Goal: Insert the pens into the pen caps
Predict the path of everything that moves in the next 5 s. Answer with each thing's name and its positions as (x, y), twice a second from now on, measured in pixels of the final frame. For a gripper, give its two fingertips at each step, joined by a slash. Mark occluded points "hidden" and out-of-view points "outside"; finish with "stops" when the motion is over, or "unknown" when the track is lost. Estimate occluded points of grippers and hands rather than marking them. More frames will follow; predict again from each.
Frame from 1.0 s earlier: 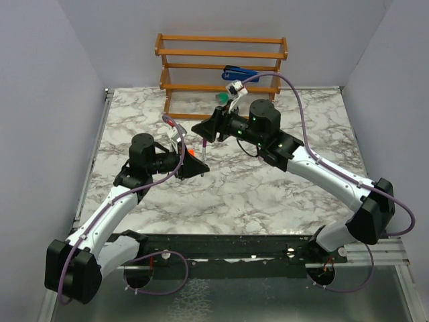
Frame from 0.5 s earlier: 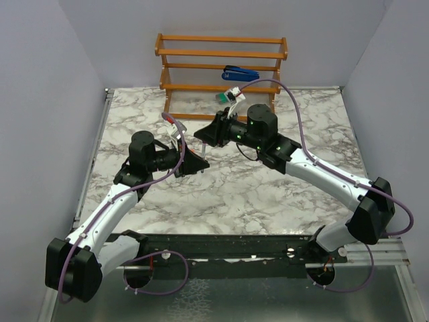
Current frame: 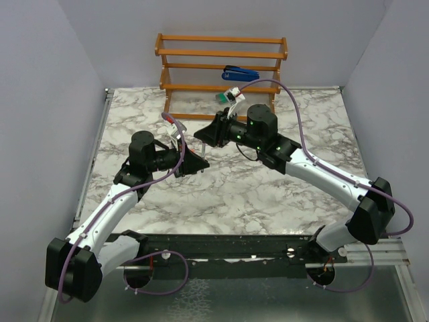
white pen with purple cap: (204, 154) (204, 152) (204, 151) (203, 152) (201, 154) (199, 154) (192, 138) (197, 148) (217, 148) (214, 155) (215, 155)
robot's left gripper: (209, 163)/(209, 163) (209, 161)/(209, 162) (209, 158)/(209, 159) (207, 158)/(208, 159) (205, 162)/(205, 162) (203, 161)/(203, 161) (199, 150)/(199, 150) (202, 163)/(202, 163) (218, 158)/(218, 158) (212, 164)/(213, 164) (208, 163)/(214, 163)
robot's right gripper: (195, 134)/(199, 132) (196, 133)/(197, 132) (197, 133)/(199, 132) (195, 134)/(197, 133) (193, 138)/(195, 137) (192, 138)/(194, 137) (189, 142)/(199, 137) (242, 84)/(260, 82) (258, 140)/(275, 139) (267, 156)/(284, 155) (266, 158)/(283, 156)

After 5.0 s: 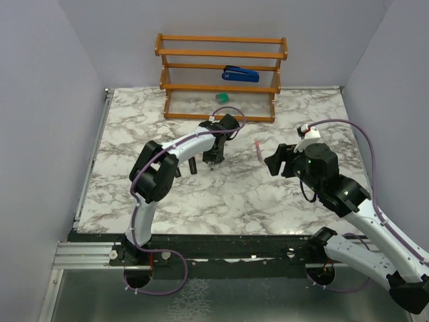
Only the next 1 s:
robot's left gripper: (208, 163)/(214, 163) (206, 154)/(221, 156) (184, 125)/(209, 128)
robot's right gripper: (267, 158)/(283, 156) (263, 158)/(283, 155) (265, 143)/(287, 141)

